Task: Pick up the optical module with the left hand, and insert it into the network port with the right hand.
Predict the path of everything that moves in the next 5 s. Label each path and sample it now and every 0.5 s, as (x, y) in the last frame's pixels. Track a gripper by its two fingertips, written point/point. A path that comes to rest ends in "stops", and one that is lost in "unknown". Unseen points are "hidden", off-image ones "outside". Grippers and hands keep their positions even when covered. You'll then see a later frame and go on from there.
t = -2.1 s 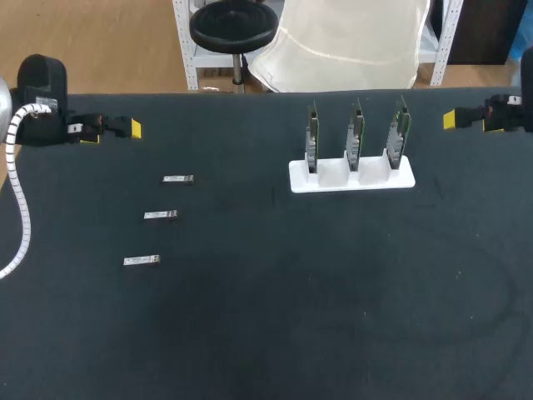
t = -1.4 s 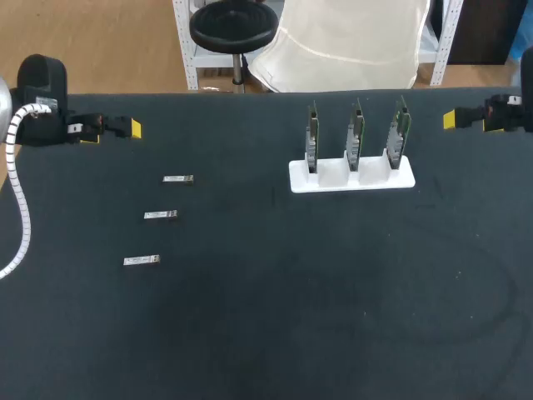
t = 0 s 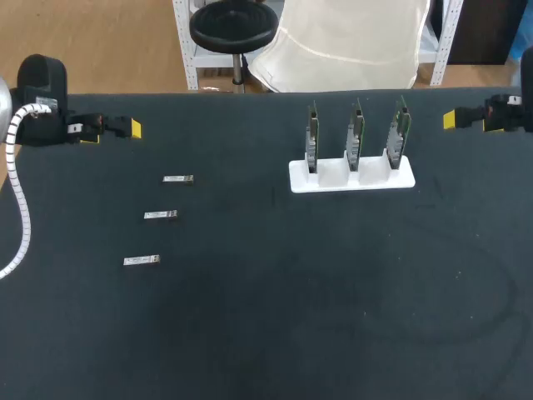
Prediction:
robot's left gripper: (98, 137)/(137, 132) (91, 135)/(130, 137) (107, 125)/(136, 147) (123, 129)/(132, 164) (152, 144)/(144, 181) (160, 149)/(155, 183) (161, 162)/(158, 197) (165, 161)/(161, 197) (167, 165)/(163, 200) stops

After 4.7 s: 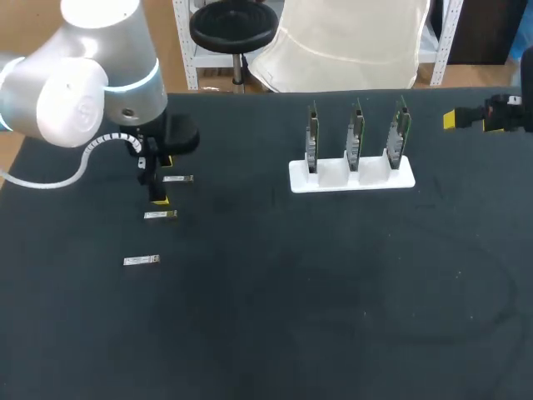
silver optical module: (178, 179) (178, 179) (178, 173) (173, 124) (194, 91) (223, 65) (252, 38) (282, 49) (313, 60) (322, 70) (316, 74)
robot's left gripper: (166, 166)/(163, 201) (169, 170)/(166, 196) (167, 179)/(167, 184) (162, 139)/(164, 142) (175, 80)/(178, 83) (204, 62)/(207, 65) (248, 55)/(250, 59) (285, 62)/(286, 66) (315, 74)/(315, 78) (321, 82)/(321, 86) (317, 85)/(318, 89)

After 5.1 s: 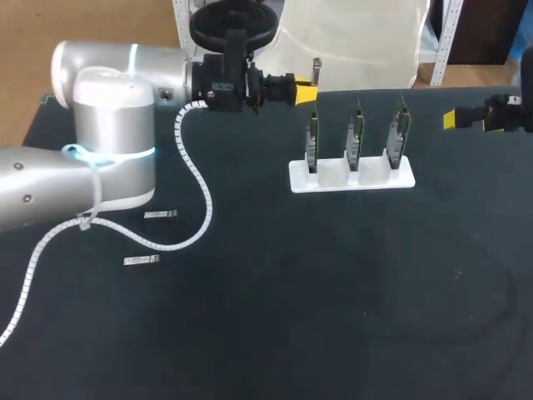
silver optical module: (315, 75) (313, 81) (317, 84) stops
robot's left gripper: (314, 88)/(315, 91) (313, 93)/(314, 97) (317, 97)/(318, 101) stops
robot's right gripper: (448, 124)/(484, 127) (448, 124)/(484, 127) (448, 124)/(484, 127) (448, 124)/(484, 126) (447, 92)/(479, 78) (407, 94)/(421, 68) (388, 90)/(383, 60) (368, 90)/(355, 64) (354, 90)/(344, 64) (341, 92)/(335, 63) (328, 86)/(322, 58)

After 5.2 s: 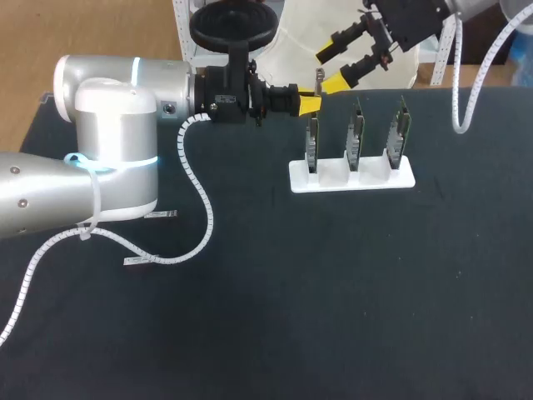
robot's left gripper: (318, 98)/(319, 102) (318, 98)/(319, 102) (318, 98)/(319, 102) (317, 98)/(318, 102) (316, 91)/(321, 109) (305, 93)/(311, 124) (293, 104)/(301, 134) (296, 108)/(303, 138) stops
robot's right gripper: (325, 87)/(319, 60) (320, 90)/(315, 64) (317, 84)/(313, 68) (315, 78)/(314, 74) (316, 77)/(315, 73) (317, 77)/(316, 73) (319, 75)/(318, 71) (321, 76)/(320, 72) (323, 76)/(322, 72) (323, 78)/(322, 73) (315, 83)/(314, 78)

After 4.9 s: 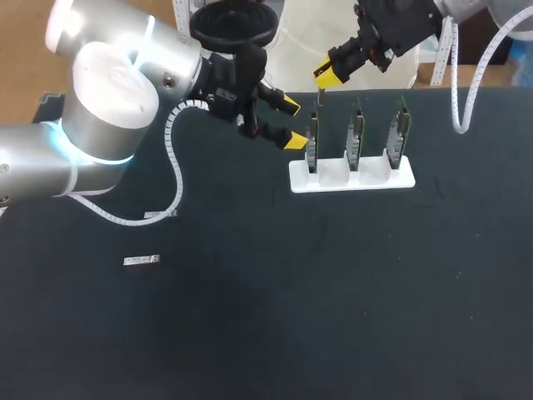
silver optical module: (321, 90) (316, 98) (315, 101) (314, 102) (314, 109) (314, 119) stops
robot's right gripper: (318, 81)/(317, 77) (312, 90)/(311, 85) (310, 93)/(309, 88) (309, 95)/(308, 90) (310, 97)/(309, 92) (314, 103)/(311, 84) (331, 99)/(322, 76) (319, 92)/(318, 88) (312, 98)/(312, 97) (310, 98)/(310, 98) (309, 102)/(309, 102)

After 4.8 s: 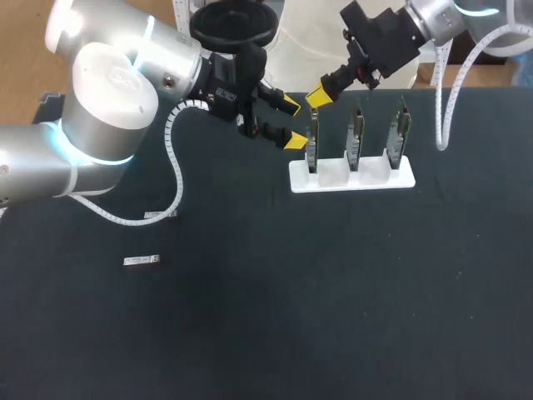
robot's right gripper: (310, 102)/(310, 102) (309, 104)/(309, 104) (309, 108)/(309, 107) (310, 108)/(310, 108) (309, 104)/(309, 104) (330, 79)/(330, 79) (370, 81)/(370, 81) (381, 94)/(381, 94) (382, 100)/(382, 100) (379, 99)/(378, 98) (382, 107)/(374, 90)

